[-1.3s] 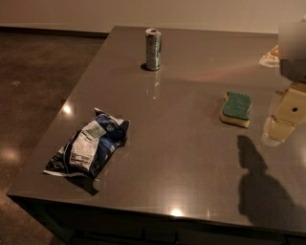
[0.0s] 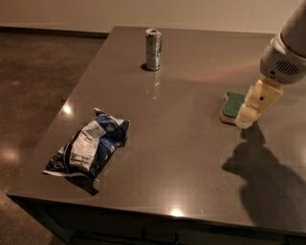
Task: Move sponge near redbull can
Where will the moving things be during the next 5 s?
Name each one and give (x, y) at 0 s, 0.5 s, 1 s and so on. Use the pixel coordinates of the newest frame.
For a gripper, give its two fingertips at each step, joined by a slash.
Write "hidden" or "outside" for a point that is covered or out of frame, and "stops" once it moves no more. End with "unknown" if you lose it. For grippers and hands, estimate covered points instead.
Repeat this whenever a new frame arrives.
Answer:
green and yellow sponge: (236, 109) (236, 109) (236, 109) (236, 109) (236, 109) (234, 107) (228, 100) (222, 93) (210, 83) (194, 72) (184, 69)
robot gripper: (242, 125)/(266, 73) (233, 122)/(260, 81) (228, 122)/(255, 88) (225, 124)/(251, 91) (222, 127)/(247, 94) (219, 125)/(242, 95) (216, 116)/(235, 90) (213, 106)/(228, 85) (203, 96)/(215, 77) (187, 85)/(199, 67) (177, 81)/(188, 64)

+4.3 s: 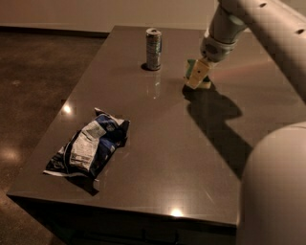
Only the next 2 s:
green and yellow sponge: (198, 74) (187, 70) (181, 69) (178, 70) (174, 70)
robot gripper: (191, 86)/(203, 68) (180, 83)/(192, 65) (175, 81)/(186, 64) (171, 82)/(182, 64) (168, 82)/(179, 64)

